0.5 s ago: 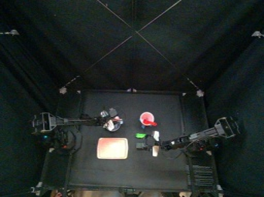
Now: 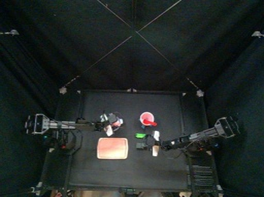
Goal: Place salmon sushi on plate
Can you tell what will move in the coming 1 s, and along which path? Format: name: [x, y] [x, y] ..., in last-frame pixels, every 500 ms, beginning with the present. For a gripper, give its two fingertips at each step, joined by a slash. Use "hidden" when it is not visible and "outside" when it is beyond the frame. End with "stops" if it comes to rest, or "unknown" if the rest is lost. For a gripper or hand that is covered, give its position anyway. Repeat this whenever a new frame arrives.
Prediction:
salmon sushi: [116, 123] [115, 139] [114, 146]
left gripper: [117, 125]/[114, 121] [114, 141]/[114, 136] [113, 148]/[114, 143]

